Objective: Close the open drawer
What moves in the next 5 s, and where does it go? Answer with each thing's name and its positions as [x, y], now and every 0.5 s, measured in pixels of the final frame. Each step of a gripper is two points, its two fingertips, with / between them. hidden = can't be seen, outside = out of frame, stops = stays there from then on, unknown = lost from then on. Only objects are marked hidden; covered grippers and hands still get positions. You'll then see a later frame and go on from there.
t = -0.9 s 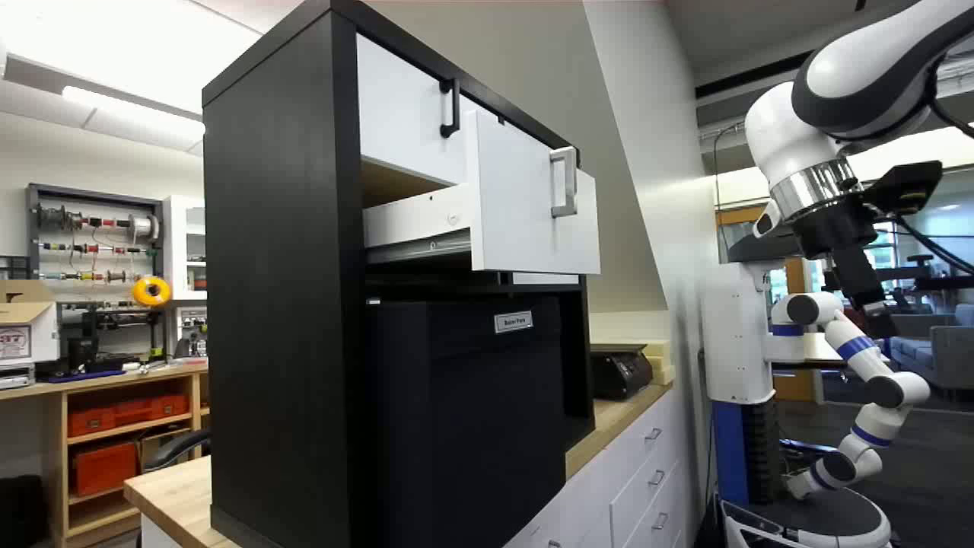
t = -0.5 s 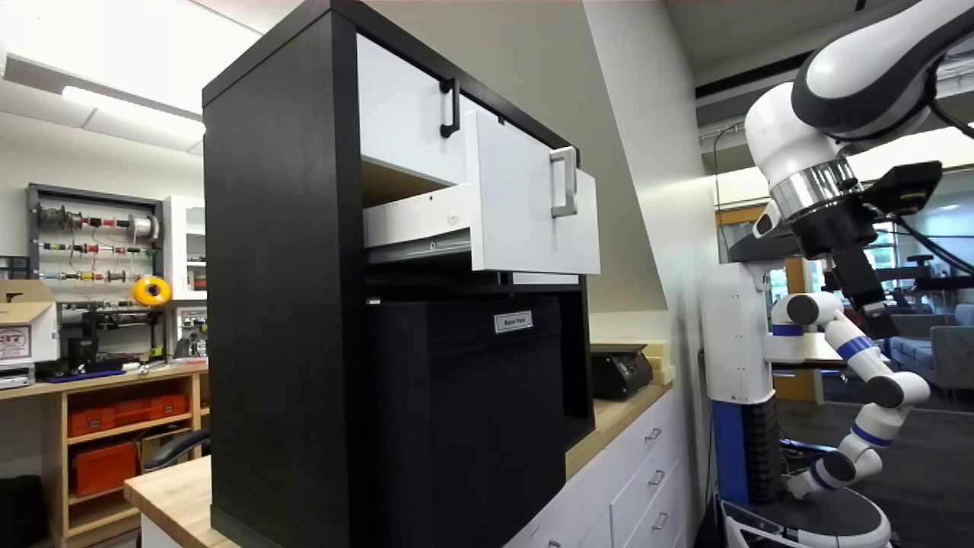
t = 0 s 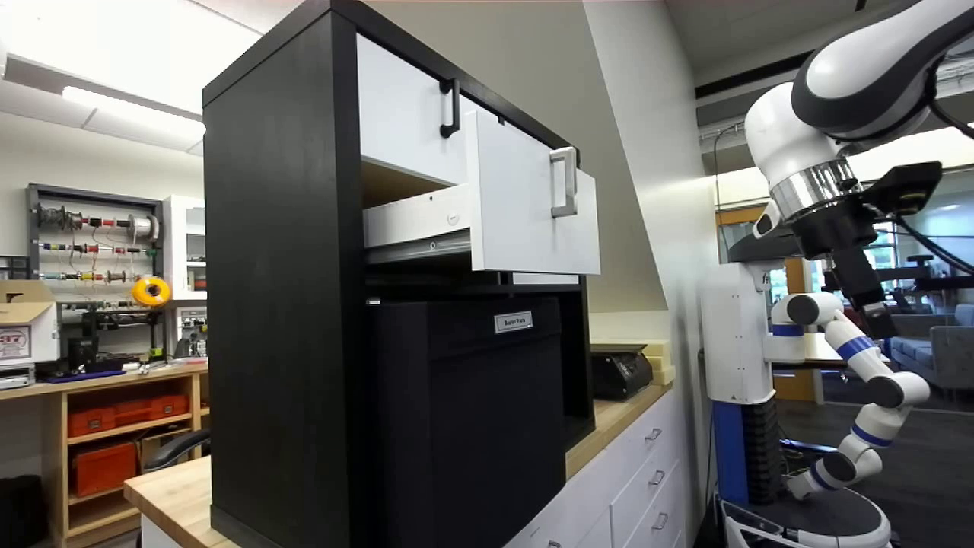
black robot gripper: [886, 335]/[878, 330] [876, 335]/[868, 330] [817, 316]/[811, 314] [746, 279]/[746, 279] [680, 238]/[697, 244] [633, 201]/[655, 213] [606, 197]/[626, 209] [583, 203]/[601, 211] [560, 208]/[576, 213] [560, 210]/[571, 215] [543, 213]/[552, 217]

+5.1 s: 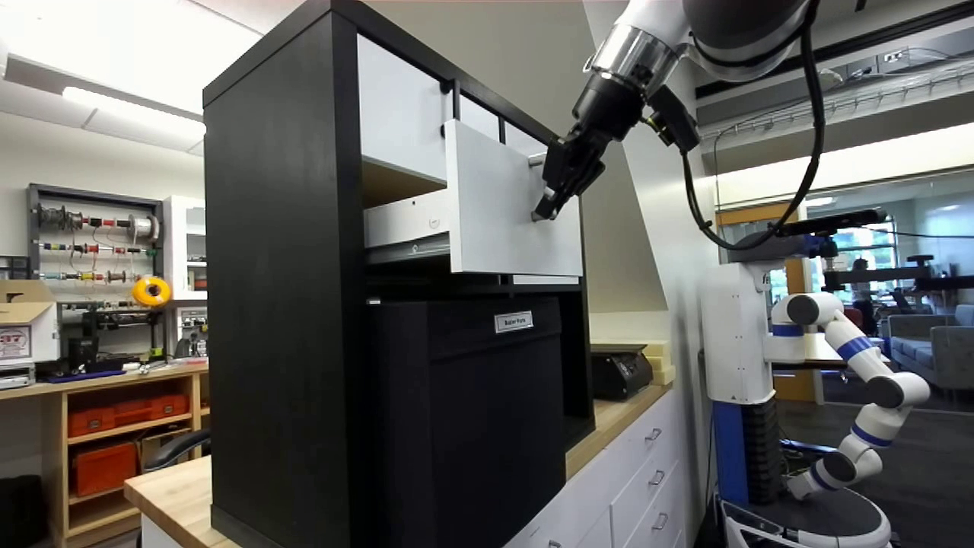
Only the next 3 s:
white drawer with silver handle: [484, 212] [458, 218] [438, 224] [431, 227] stops
black robot gripper: [540, 213]/[549, 218] [499, 221]/[508, 226] [466, 228]/[475, 231] [454, 233]/[463, 236] [460, 240]/[473, 242] [505, 260]/[529, 257] [562, 250]/[587, 248]

